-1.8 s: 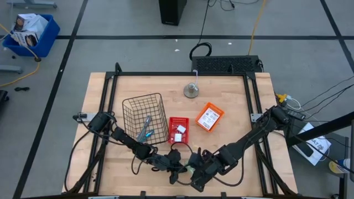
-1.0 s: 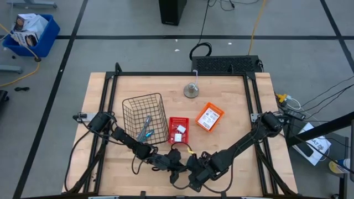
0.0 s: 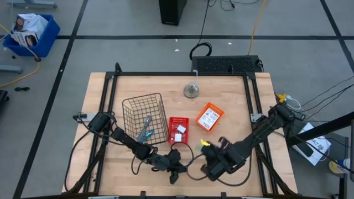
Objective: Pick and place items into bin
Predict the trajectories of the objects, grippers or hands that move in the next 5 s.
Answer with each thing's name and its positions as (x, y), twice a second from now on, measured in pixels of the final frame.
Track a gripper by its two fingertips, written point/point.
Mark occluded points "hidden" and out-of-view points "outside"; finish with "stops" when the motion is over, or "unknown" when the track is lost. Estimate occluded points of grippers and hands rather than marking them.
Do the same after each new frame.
pale green box with white label: (205, 150) (208, 128) (210, 116) stops
robot's left gripper: (187, 170)/(187, 171) (187, 170)/(187, 171) (187, 171)/(187, 172) (187, 171)/(187, 172) (187, 171)/(187, 172) (187, 171)/(187, 171) (188, 172)/(188, 173) (185, 183)/(185, 184) (165, 177)/(164, 178) (152, 163)/(151, 164) (138, 157)/(137, 158)
robot's right gripper: (208, 156)/(208, 154) (212, 126)/(213, 124) (218, 115)/(218, 114) (217, 117)/(216, 116) (214, 117)/(213, 115) (216, 118)/(214, 112) (220, 128)/(220, 121) (213, 154)/(216, 146) (196, 184)/(195, 173) (210, 174)/(206, 165) (224, 159)/(219, 150)

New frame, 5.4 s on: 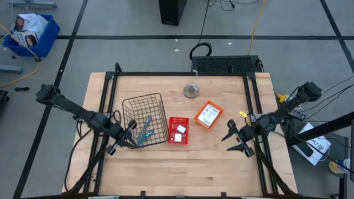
robot's left gripper: (137, 148)/(136, 149) (136, 136)/(135, 137) (136, 129)/(136, 130) stops
robot's right gripper: (226, 150)/(221, 142) (231, 141)/(226, 133) (231, 136)/(227, 127) (228, 131)/(225, 123) stops

